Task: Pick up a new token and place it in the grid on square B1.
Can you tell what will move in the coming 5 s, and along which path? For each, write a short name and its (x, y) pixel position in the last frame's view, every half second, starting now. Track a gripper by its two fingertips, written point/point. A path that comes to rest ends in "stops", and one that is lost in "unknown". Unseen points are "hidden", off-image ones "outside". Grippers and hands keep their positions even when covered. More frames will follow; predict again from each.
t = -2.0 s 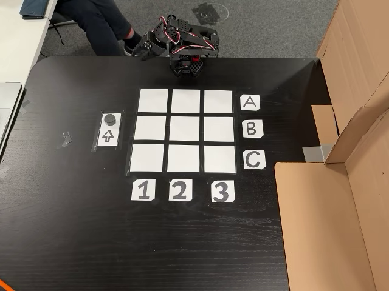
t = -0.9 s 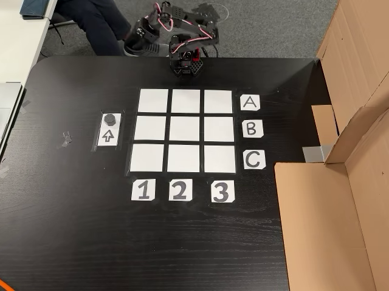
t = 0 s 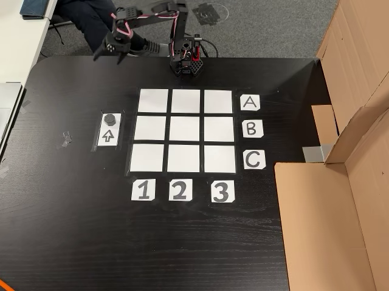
gripper: (116, 64)/(97, 63) (120, 70)/(106, 74) (115, 80)/(102, 83) (114, 93)/(100, 97) (112, 103)/(98, 106) (115, 111)/(102, 115) (116, 116)/(102, 121) (116, 122)/(103, 126) (117, 123)/(103, 127) (115, 120)/(101, 123) (114, 120)/(103, 122)

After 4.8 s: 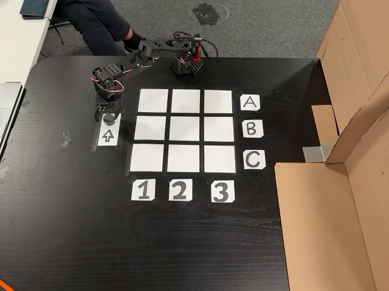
dark gray token: (109, 119) (109, 119) (108, 118) (103, 104) (108, 87) (136, 88) (144, 101) (146, 113) (148, 121) (149, 124) (150, 125)
gripper: (114, 120)/(101, 122) (114, 120)/(107, 121) (113, 119)/(106, 120) (108, 108)/(100, 108) (110, 87)/(102, 86) (141, 90)/(133, 91) (149, 101)/(142, 104) (152, 112)/(146, 115) (153, 119)/(147, 123) (154, 123)/(149, 126) (154, 123)/(149, 127)

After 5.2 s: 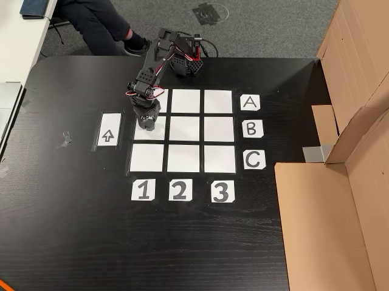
gripper: (154, 123)/(148, 127) (156, 122)/(145, 129) (150, 115)/(137, 122) (138, 92)/(124, 94) (130, 56)/(115, 52) (129, 35)/(117, 29) (133, 40)/(125, 35) (135, 50)/(129, 47) (137, 56)/(132, 53) (138, 60)/(135, 58) (139, 61)/(136, 59)

